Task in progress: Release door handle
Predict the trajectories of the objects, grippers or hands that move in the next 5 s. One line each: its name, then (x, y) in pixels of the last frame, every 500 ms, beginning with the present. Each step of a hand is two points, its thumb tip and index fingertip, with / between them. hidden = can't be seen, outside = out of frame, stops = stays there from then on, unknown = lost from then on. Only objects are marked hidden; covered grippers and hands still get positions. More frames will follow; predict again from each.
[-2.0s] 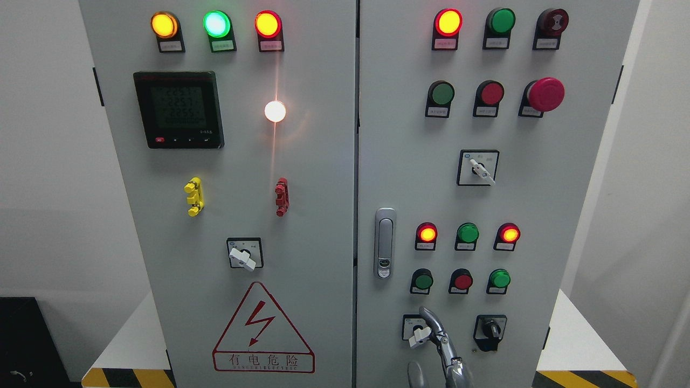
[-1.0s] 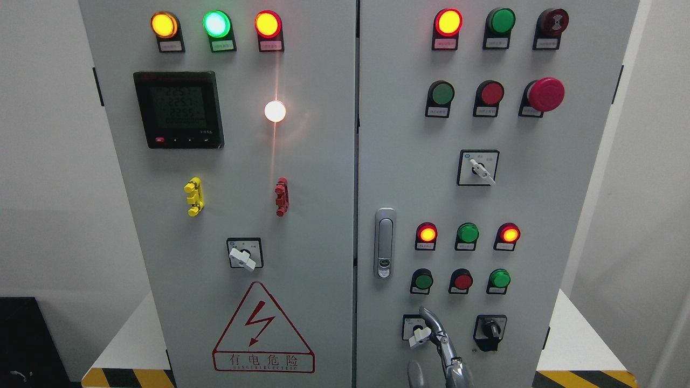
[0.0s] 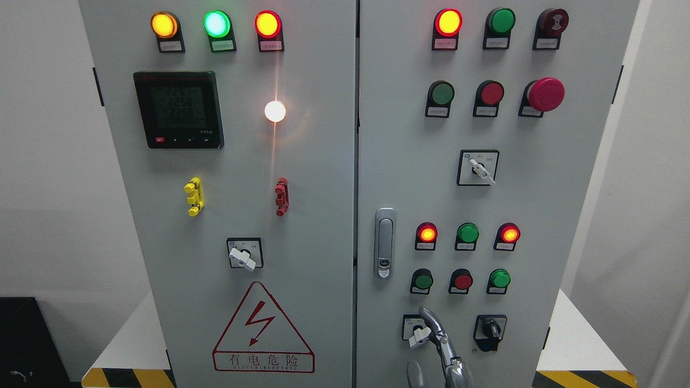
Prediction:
grey robot hand: (412, 363)/(422, 309) (410, 363)/(418, 308) (404, 357)/(414, 301) (389, 356)/(412, 295) (384, 349)/(412, 290) (373, 339)/(404, 279) (368, 330)/(400, 272) (359, 328)/(388, 268) (355, 325)/(382, 265) stops

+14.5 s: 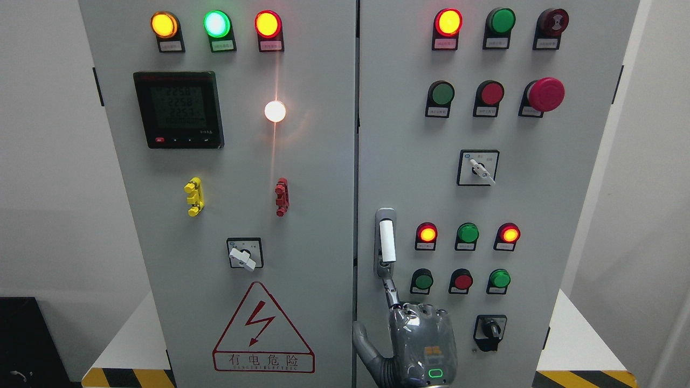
grey robot hand: (357, 323)/(383, 269) (360, 325)/(386, 286) (364, 327)/(389, 303) (368, 329)/(392, 320) (362, 312)/(394, 309) (356, 296)/(395, 298) (358, 281)/(397, 286) (362, 267)/(400, 274) (367, 262)/(403, 271) (372, 259)/(405, 271) (375, 258)/(407, 271)

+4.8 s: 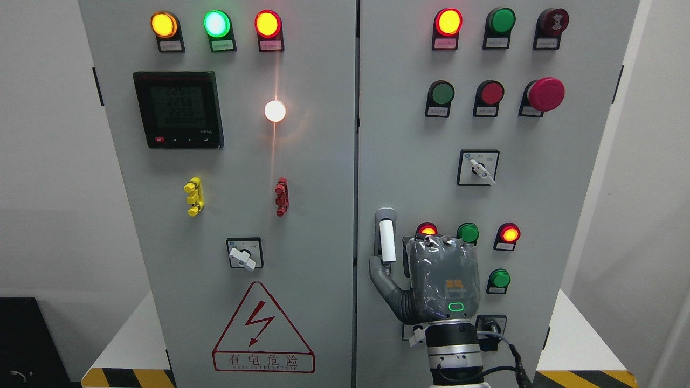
grey robot hand: (374, 259)/(406, 271) (376, 258)/(409, 271) (377, 257)/(410, 270) (378, 256)/(411, 270) (379, 255)/(412, 269) (381, 255)/(414, 269) (382, 254)/(416, 269) (384, 253)/(418, 268) (385, 253)/(419, 268) (388, 253)/(422, 267) (391, 252)/(424, 266)

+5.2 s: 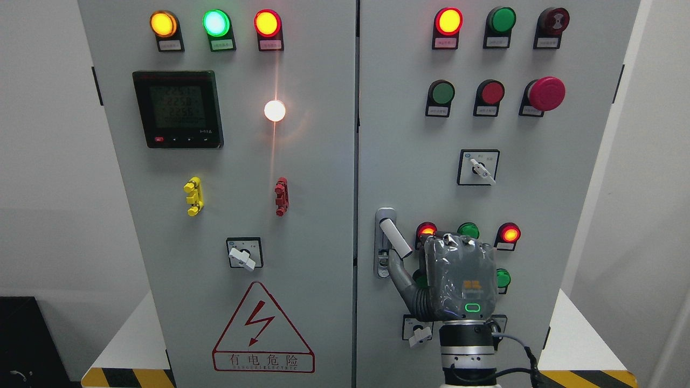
grey robot hand: (391, 252)/(424, 266) (393, 253)/(425, 265) (395, 252)/(427, 265) (398, 250)/(429, 264) (401, 248)/(431, 263) (403, 247)/(432, 263) (404, 247)/(433, 263) (405, 247)/(434, 263) (406, 246)/(435, 262) (409, 244)/(438, 260) (411, 242)/(439, 260)

